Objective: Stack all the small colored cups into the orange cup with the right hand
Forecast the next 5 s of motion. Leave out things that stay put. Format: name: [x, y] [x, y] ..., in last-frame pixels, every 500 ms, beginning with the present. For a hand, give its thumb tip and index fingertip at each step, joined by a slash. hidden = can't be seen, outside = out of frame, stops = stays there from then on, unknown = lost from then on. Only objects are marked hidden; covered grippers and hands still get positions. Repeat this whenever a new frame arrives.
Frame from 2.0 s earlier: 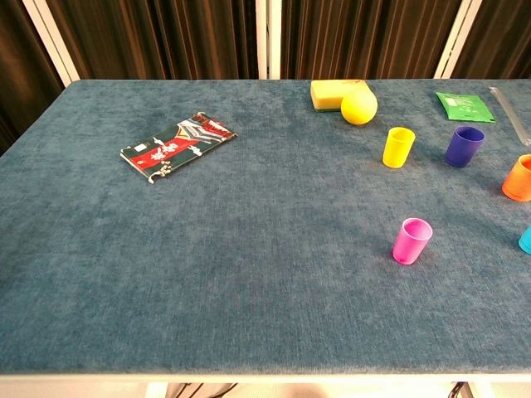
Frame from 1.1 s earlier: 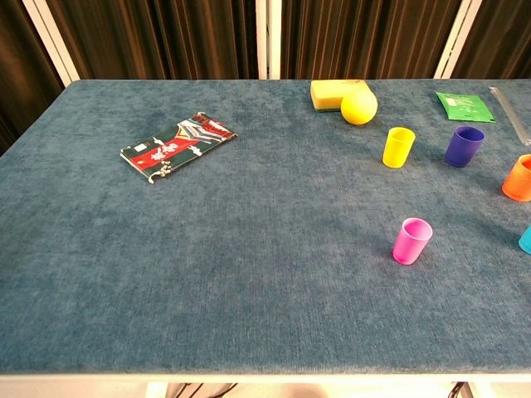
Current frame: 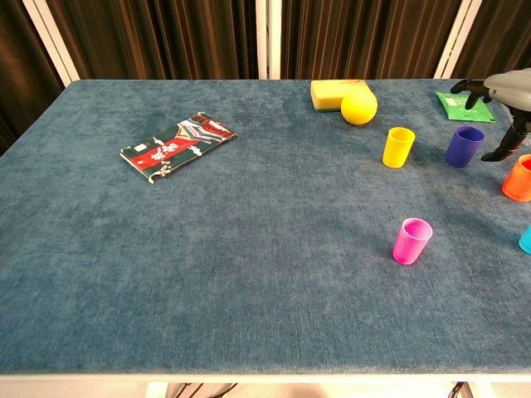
purple cup: [465, 147] [465, 147] [465, 147] [467, 138] [483, 122] [529, 120] hidden [522, 173] stops
right robot hand: [482, 158]/[451, 91] [467, 163]/[440, 113] [464, 162]/[441, 128] [464, 150]/[452, 130] [468, 134]/[456, 114] outside outside [529, 153]/[503, 93] [486, 150]/[455, 92] [435, 156]/[405, 109] [411, 160]/[389, 128]

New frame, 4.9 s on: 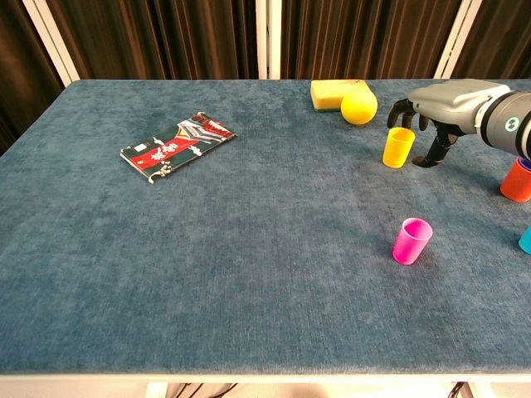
yellow cup: [398, 148] [398, 148] [398, 148] [414, 120] [520, 124] [529, 149] [529, 158] [524, 172] stops
right robot hand: [413, 161]/[390, 126] [402, 158]/[385, 135] [397, 154]/[386, 139] [413, 128]/[401, 111] [527, 130]/[508, 114] [529, 150]/[529, 130] [529, 164]/[528, 146] [529, 133]/[509, 69] outside outside [529, 242]/[526, 196]

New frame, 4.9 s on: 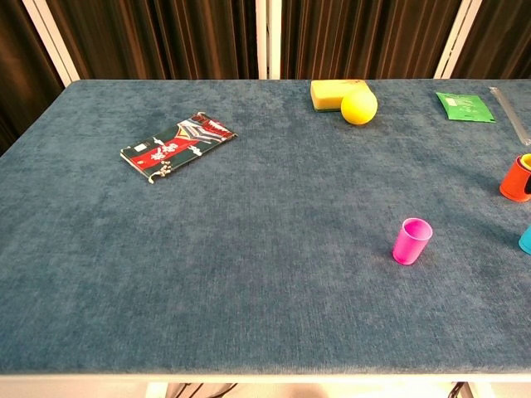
light blue cup: [529, 239] [529, 239] [529, 239] [529, 227] hidden hidden [529, 156] [526, 166] hidden hidden hidden
right robot hand: [529, 240]/[527, 192] [529, 248]/[520, 210] [529, 249]/[525, 218] outside outside outside outside [529, 145]/[504, 77] [485, 203]/[435, 131] [439, 251]/[381, 187] [419, 256]/[382, 217]

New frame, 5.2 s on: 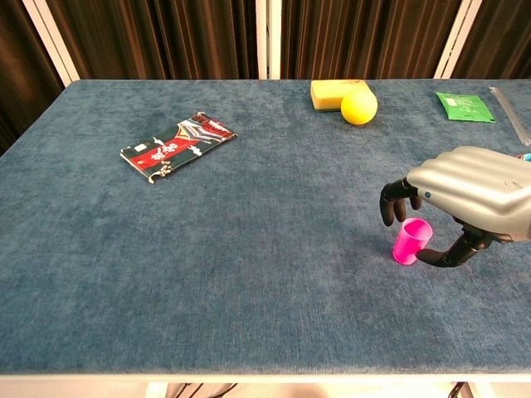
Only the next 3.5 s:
pink cup: [412, 240] [414, 242] [417, 239] [446, 170] [528, 133] hidden [528, 166] [527, 167]
right robot hand: [417, 255]/[388, 225] [417, 257]/[398, 235] [417, 253]/[399, 231] [446, 183]/[431, 160] [529, 137]/[526, 116] outside outside outside

